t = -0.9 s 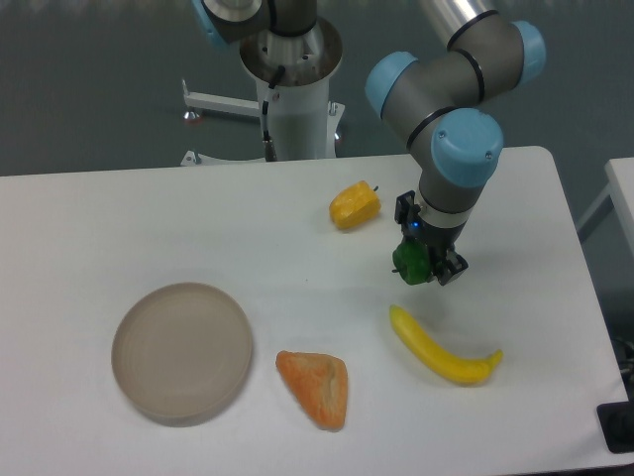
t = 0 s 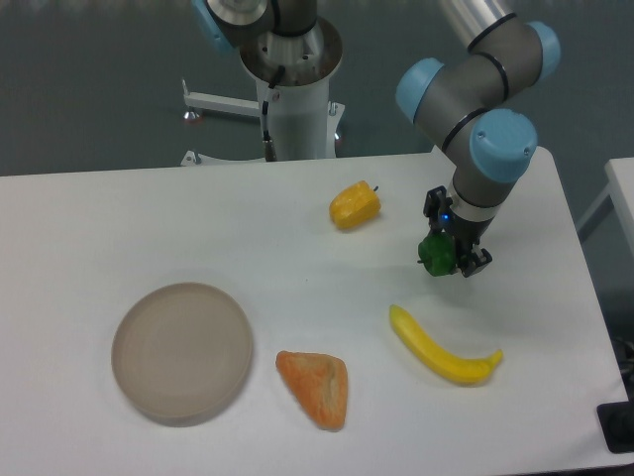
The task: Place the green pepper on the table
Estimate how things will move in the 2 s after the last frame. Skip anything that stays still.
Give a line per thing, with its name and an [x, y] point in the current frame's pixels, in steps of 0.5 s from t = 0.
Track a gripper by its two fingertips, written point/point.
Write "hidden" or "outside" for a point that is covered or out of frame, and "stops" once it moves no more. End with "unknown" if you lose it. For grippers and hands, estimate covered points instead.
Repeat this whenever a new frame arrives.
green pepper: [437, 255] [443, 237] stops
gripper: [452, 261]/[446, 251] [454, 244]/[447, 229] [464, 253]/[445, 212] [469, 257]/[442, 214] [452, 297]/[413, 257]

